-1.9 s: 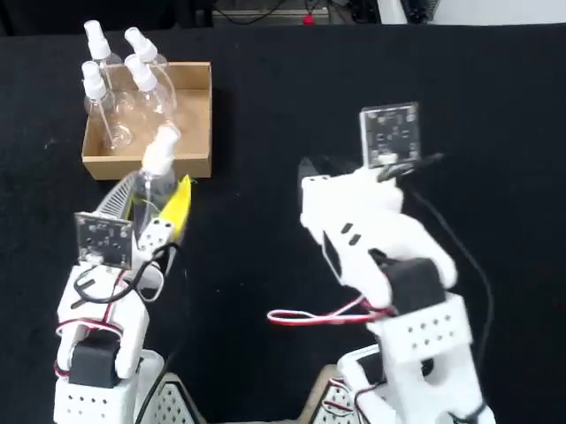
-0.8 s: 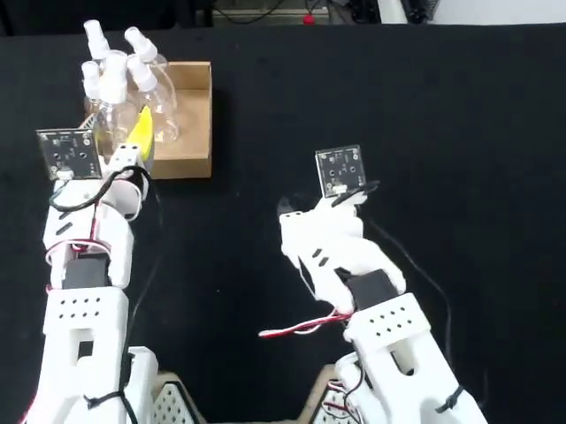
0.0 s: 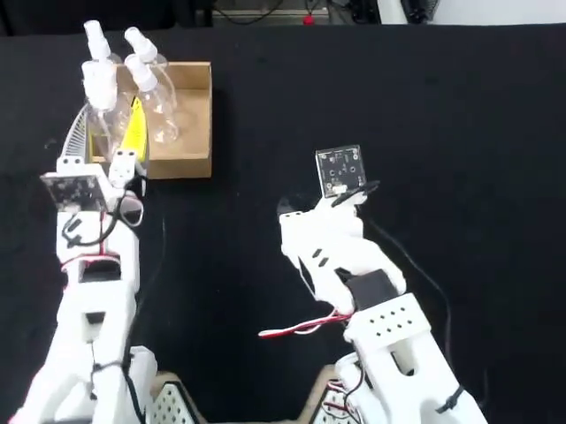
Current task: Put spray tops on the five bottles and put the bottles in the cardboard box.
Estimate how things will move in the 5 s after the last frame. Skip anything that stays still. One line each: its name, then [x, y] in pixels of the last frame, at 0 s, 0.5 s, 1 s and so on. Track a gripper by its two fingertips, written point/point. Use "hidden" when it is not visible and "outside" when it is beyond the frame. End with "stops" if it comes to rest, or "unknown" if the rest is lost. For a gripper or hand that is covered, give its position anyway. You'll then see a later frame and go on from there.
clear spray bottle: [108, 117] [117, 114] [126, 111] [115, 112] [112, 111] [112, 111] [115, 115] [117, 118] [117, 120] [119, 123] [120, 124]
left gripper: [88, 103]/[136, 97] [99, 100]/[144, 95] [109, 97]/[151, 93] [97, 100]/[140, 91] [95, 101]/[137, 90] [95, 100]/[135, 89] [98, 107]/[138, 96] [100, 112]/[140, 101] [100, 114]/[140, 102] [102, 121]/[143, 108] [103, 124]/[143, 110]

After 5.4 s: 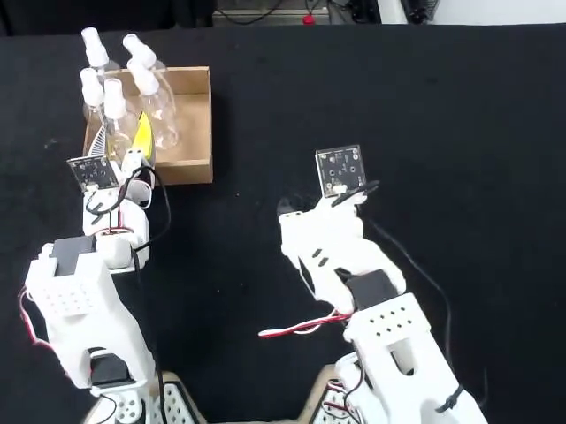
clear spray bottle: [120, 125] [124, 130] [123, 133] [125, 134] stops
left gripper: [103, 125]/[143, 111] [107, 128]/[147, 115] [106, 129]/[147, 118] [108, 131]/[149, 120] [110, 132]/[151, 121] [110, 132]/[151, 121] [110, 132]/[151, 121] [109, 133]/[152, 123] [108, 135]/[153, 126] [107, 135]/[152, 125] [100, 135]/[146, 125]

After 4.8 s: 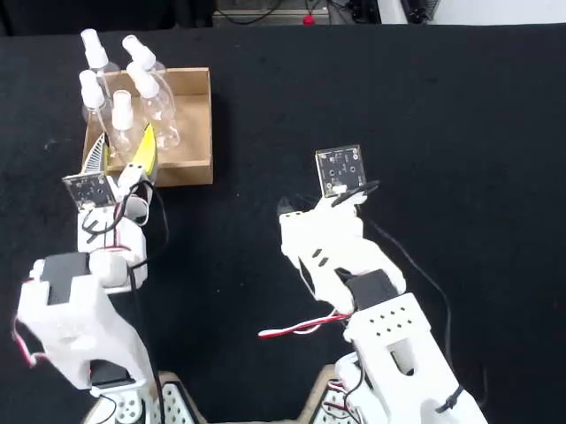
left gripper: [104, 132]/[149, 123] [93, 139]/[140, 127] [68, 150]/[98, 142] [50, 172]/[57, 168] [97, 219]/[102, 216] [113, 248]/[119, 247] [120, 256]/[127, 256] [127, 260]/[133, 260] [133, 263]/[139, 263] stops
right gripper: [283, 197]/[295, 194] [283, 197]/[295, 194] [283, 197]/[295, 194] [290, 198]/[303, 196] [328, 205]/[340, 204] [332, 242]/[343, 240] [340, 257]/[352, 255] [352, 266]/[363, 264] [362, 272]/[372, 270] stops

